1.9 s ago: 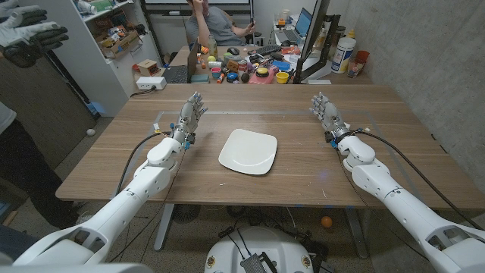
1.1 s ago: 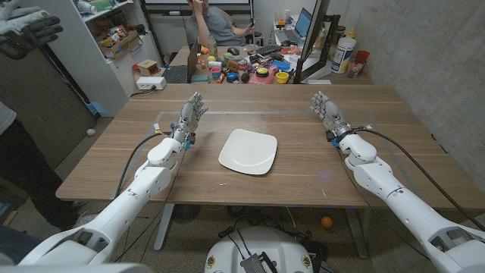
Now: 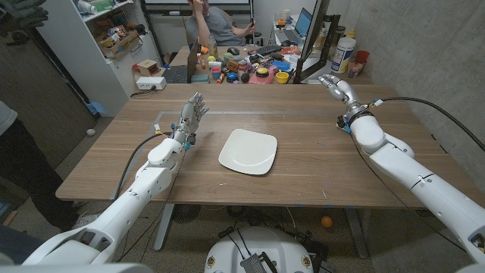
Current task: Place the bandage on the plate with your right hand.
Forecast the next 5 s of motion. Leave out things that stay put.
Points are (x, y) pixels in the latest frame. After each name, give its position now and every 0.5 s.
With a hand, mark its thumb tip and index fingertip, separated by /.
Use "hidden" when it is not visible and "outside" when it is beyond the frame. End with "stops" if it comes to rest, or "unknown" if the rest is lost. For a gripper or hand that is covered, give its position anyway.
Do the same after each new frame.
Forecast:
right robot hand: (330, 89)/(319, 78) (330, 79)/(331, 68) (330, 71)/(342, 59) (335, 76)/(348, 61) (342, 86)/(353, 67) (347, 96)/(356, 78) (351, 106)/(361, 88) (349, 115)/(363, 100) (345, 122)/(362, 110) (341, 124)/(358, 115) (337, 126)/(355, 119)
gloved human hand on the left: (21, 1)/(44, 1) (20, 1)/(43, 2) (18, 1)/(43, 3) (16, 2)/(43, 5) (19, 2)/(44, 9) stops
gloved human hand on the right: (27, 6)/(45, 11) (29, 6)/(48, 12) (32, 5)/(51, 10) (39, 3)/(59, 3) (46, 13)/(69, 17) (52, 28)/(77, 32) (55, 42)/(80, 44) (59, 49)/(83, 52) (62, 55)/(85, 58) (65, 61)/(87, 64) (68, 68)/(88, 70)

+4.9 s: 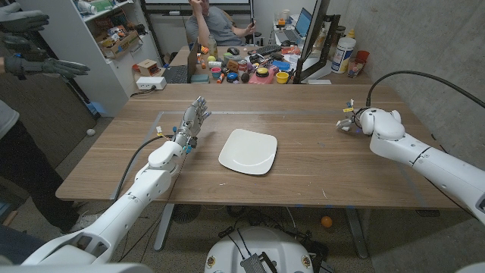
white bandage roll: (343, 126) (343, 126) (342, 125) (342, 118) (340, 109) (335, 103) (324, 99) (308, 100) (292, 100) (273, 107) (254, 115)
right robot hand: (337, 126)/(355, 119) (338, 127)/(352, 121) (339, 127)/(349, 121) (339, 122)/(348, 114) (338, 113)/(345, 105) (333, 107)/(339, 100) (323, 104)/(328, 96) (307, 104)/(312, 96) (291, 104)/(296, 96) (272, 111)/(276, 102) (252, 119)/(256, 111)
gloved human hand on the right: (68, 67)/(89, 69) (67, 72)/(81, 74) (66, 74)/(73, 76) (61, 64)/(69, 65) (55, 55)/(64, 56) (43, 44)/(54, 45) (29, 35)/(43, 37) (23, 36)/(36, 38) (16, 36)/(29, 38) (14, 37)/(27, 40) (13, 39)/(26, 41)

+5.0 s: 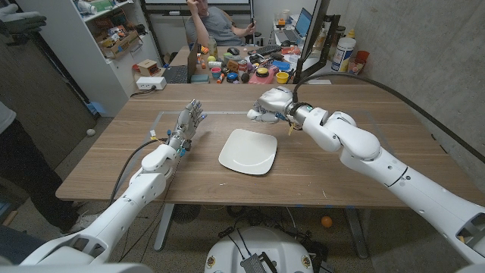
white bandage roll: (254, 115) (251, 125) (247, 134) (245, 142) (245, 146) (245, 149) stops
right robot hand: (252, 119)/(256, 111) (249, 128)/(252, 120) (245, 138)/(249, 129) (243, 145)/(246, 137) (243, 149)/(245, 141) (241, 155)/(244, 143) (238, 159)/(241, 143) (236, 154)/(237, 137) (234, 143)/(235, 125) (234, 131)/(235, 111) (234, 117)/(236, 96)
gloved human hand on the right: (13, 39)/(26, 41) (12, 43)/(25, 46) (12, 47)/(25, 51) (12, 51)/(25, 55) (13, 53)/(28, 59) (12, 55)/(32, 60) (11, 53)/(34, 56) (10, 45)/(32, 43) (8, 43)/(30, 39) stops

